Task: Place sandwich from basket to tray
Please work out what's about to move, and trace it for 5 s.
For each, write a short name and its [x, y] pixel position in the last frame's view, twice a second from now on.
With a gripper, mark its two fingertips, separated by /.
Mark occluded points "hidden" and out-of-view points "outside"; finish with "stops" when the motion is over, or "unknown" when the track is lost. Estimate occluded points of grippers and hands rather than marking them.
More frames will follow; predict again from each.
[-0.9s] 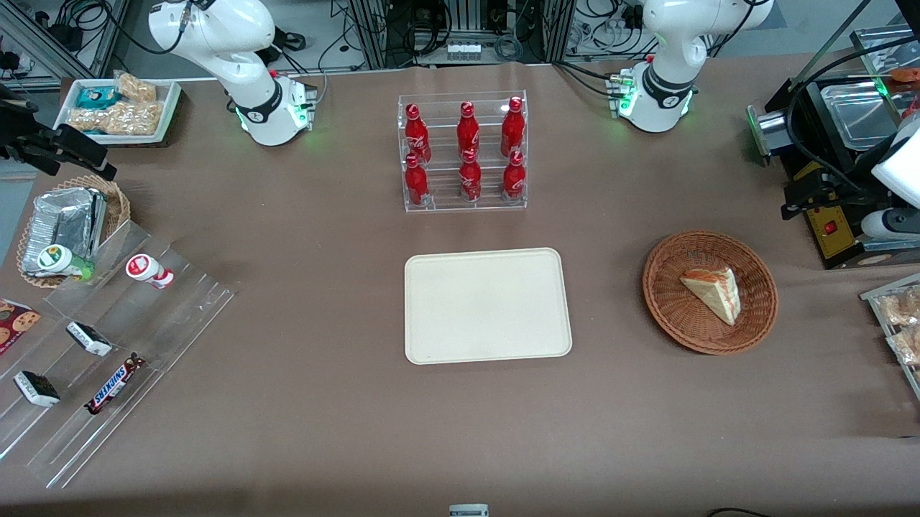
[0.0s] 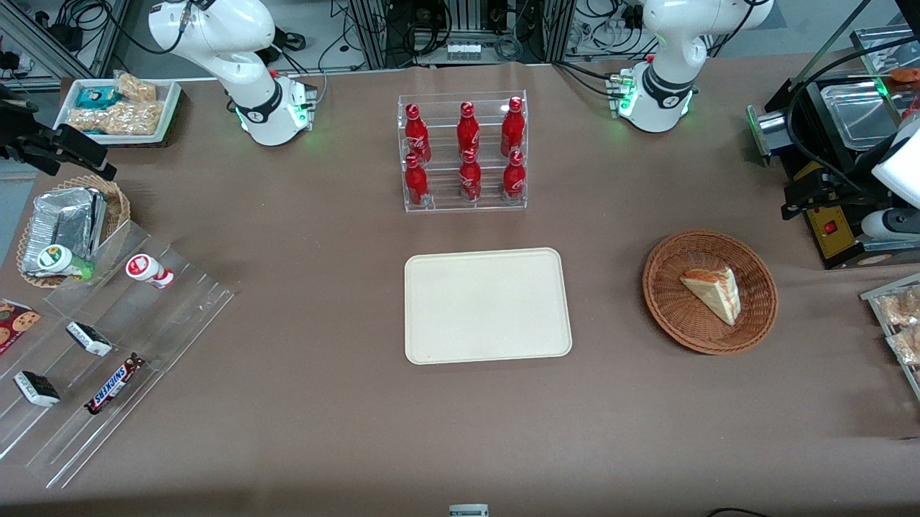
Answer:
triangular sandwich: [714, 293] [714, 293] [714, 293] [714, 293] [714, 293] [714, 294] [706, 302] [618, 310] [527, 307] [482, 306] [480, 310]
gripper: [786, 214]/[847, 218] [776, 223]/[834, 225] [731, 263]/[780, 263] [722, 280]/[762, 270] [715, 298]/[737, 268] [713, 294]/[722, 277] [716, 296]/[720, 290] [615, 301]/[620, 298] [517, 294]/[523, 291] [480, 293]/[485, 291] [474, 300]/[490, 294]

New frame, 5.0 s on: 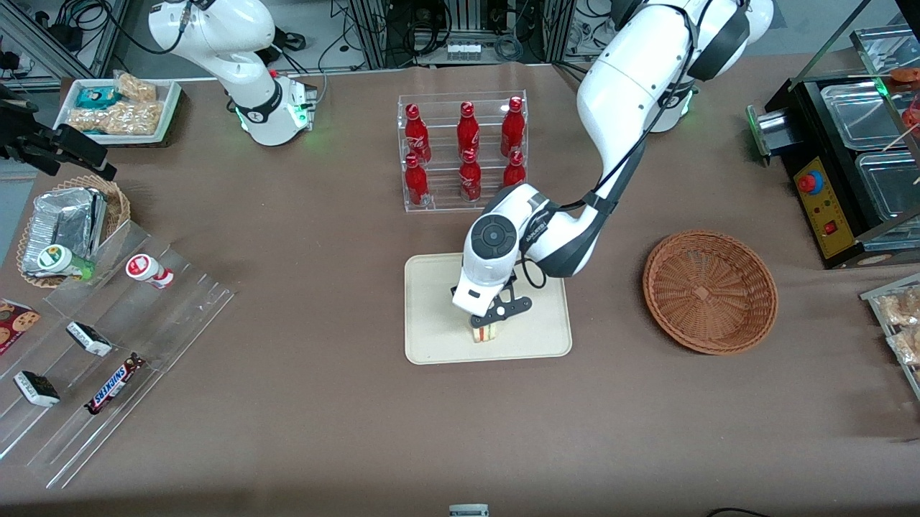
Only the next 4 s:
gripper: [474, 300]/[490, 294] [468, 301]/[507, 285] [534, 297]/[578, 277] [656, 288]/[703, 274] [723, 242]/[777, 234] [767, 226]/[828, 225] [753, 216]/[812, 216] stops

